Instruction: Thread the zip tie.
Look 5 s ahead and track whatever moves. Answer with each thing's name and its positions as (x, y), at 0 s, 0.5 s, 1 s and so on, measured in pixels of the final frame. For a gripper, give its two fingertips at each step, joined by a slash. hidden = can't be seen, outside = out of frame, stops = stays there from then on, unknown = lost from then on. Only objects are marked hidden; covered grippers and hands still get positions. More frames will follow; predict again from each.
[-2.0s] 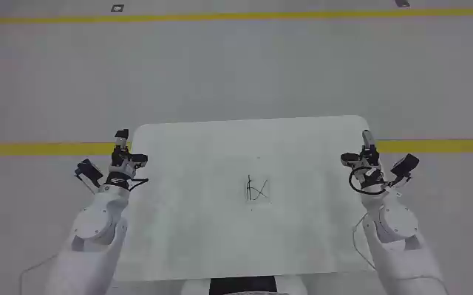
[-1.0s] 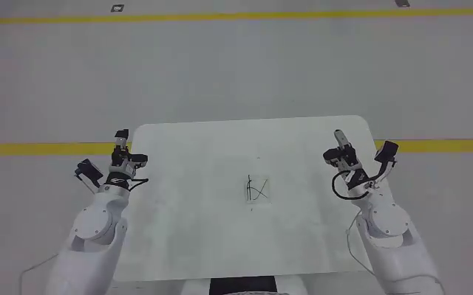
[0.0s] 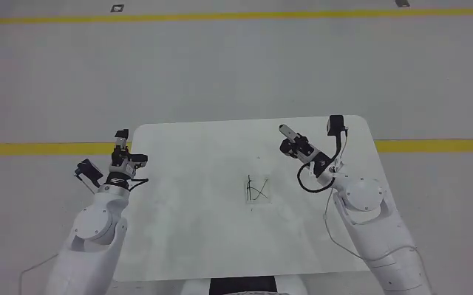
robot's right gripper: (281, 125)/(284, 142) (281, 125)/(284, 142) (256, 150)/(273, 161) (245, 168)/(268, 176) (233, 187)/(264, 187) (228, 183)/(258, 183) (228, 183)/(258, 182) (230, 185)/(262, 182) (236, 184)/(257, 182) (246, 185)/(255, 185) (245, 183)/(254, 183)

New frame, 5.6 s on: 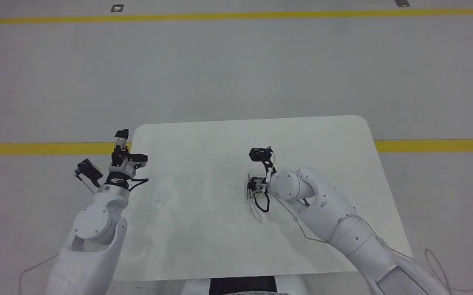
black zip tie: (250, 187) (242, 176) (234, 165) (232, 162) (226, 157) (225, 160) (227, 159) (228, 154) (223, 150) (219, 152) (217, 153)
robot's left gripper: (141, 156)/(123, 130) (141, 156)/(123, 130) (141, 156)/(123, 130) (149, 148)/(133, 125) (172, 155)/(155, 131) (183, 170)/(175, 147) (176, 162)/(190, 159) (180, 155)/(204, 163) (181, 154)/(215, 179) (185, 154)/(217, 182) (189, 154)/(222, 180)
robot's right gripper: (247, 185)/(251, 185) (251, 175)/(251, 175) (233, 163)/(233, 163) (230, 157)/(231, 157) (225, 154)/(225, 154) (224, 158)/(224, 158) (227, 154)/(227, 155) (228, 154)/(229, 154) (222, 146)/(223, 147) (218, 150)/(218, 150) (216, 150)/(216, 151)

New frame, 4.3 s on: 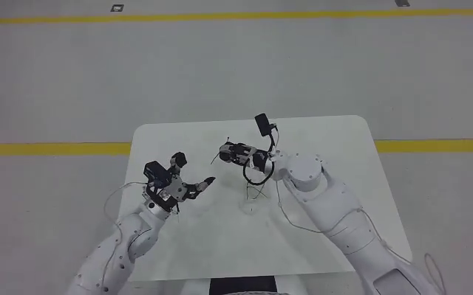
black zip tie: (220, 150) (217, 153) (217, 153) (214, 159) (215, 160) (216, 161) (217, 162) (216, 164) (215, 164) (214, 164) (212, 162)
robot's left gripper: (182, 153)/(215, 180) (189, 154)/(222, 180) (197, 155)/(218, 173) (210, 163)/(210, 163) (200, 159)/(220, 175) (207, 163)/(218, 172) (209, 165)/(217, 172) (213, 168)/(215, 169) (214, 168)/(214, 169) stops
robot's right gripper: (220, 148)/(220, 148) (216, 150)/(216, 151) (216, 151)/(216, 151) (214, 156)/(214, 156) (213, 157)/(213, 157) (212, 160)/(212, 160) (216, 159)/(216, 160) (215, 161)/(215, 161) (214, 161)/(214, 162) (214, 160)/(214, 161) (210, 147)/(227, 167)

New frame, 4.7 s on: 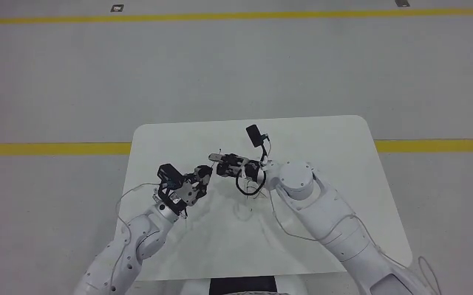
black zip tie: (213, 163) (211, 161) (209, 158) (207, 160) (207, 165) (206, 170) (201, 174) (192, 179) (189, 181) (190, 182) (197, 190)
robot's left gripper: (212, 168)/(212, 168) (211, 161)/(211, 161) (208, 160)/(208, 161) (208, 160)/(208, 160) (205, 168)/(205, 168) (206, 169)/(206, 169) (198, 178)/(198, 178) (192, 186)/(191, 186) (185, 185)/(184, 185) (185, 185)/(185, 185) (194, 195)/(194, 195)
robot's right gripper: (209, 156)/(218, 165) (219, 141)/(233, 164) (227, 137)/(235, 163) (227, 137)/(235, 163) (227, 137)/(235, 163) (227, 137)/(235, 163) (227, 137)/(235, 163) (227, 137)/(235, 163) (233, 141)/(233, 169) (227, 156)/(225, 185) (228, 153)/(220, 186)

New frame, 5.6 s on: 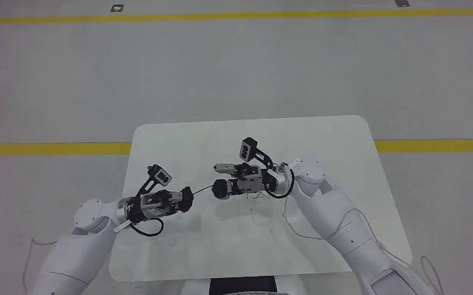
robot's left gripper: (194, 196)/(194, 195) (194, 196)/(194, 195) (194, 196)/(194, 195) (199, 195)/(189, 186) (202, 200)/(177, 178) (204, 201)/(181, 178) (206, 197)/(193, 183) (205, 195)/(199, 188) stops
robot's right gripper: (218, 165)/(214, 192) (213, 185)/(213, 186) (213, 186)/(213, 186) (214, 182)/(214, 183) (209, 185)/(209, 186) (209, 184)/(209, 184) (208, 188)/(208, 188) (209, 189)/(209, 189) stops

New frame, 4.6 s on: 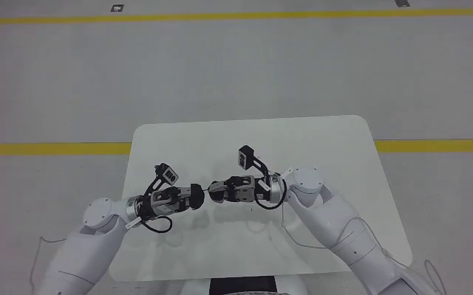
black zip tie: (197, 192) (197, 193) (197, 192) (186, 193) (181, 187) (169, 180) (164, 177) stops
robot's left gripper: (205, 194)/(201, 189) (205, 193)/(202, 190) (204, 192)/(204, 192) (197, 192)/(197, 191) (193, 184)/(192, 184) (174, 174)/(173, 174) stops
robot's right gripper: (208, 189)/(208, 190) (207, 192)/(207, 192) (207, 192)/(207, 192) (225, 163)/(224, 190) (227, 160)/(227, 193) (227, 160)/(227, 193) (232, 184)/(263, 185) (239, 188)/(272, 172) (236, 197)/(264, 172) (233, 193)/(263, 179) (234, 201)/(260, 177)

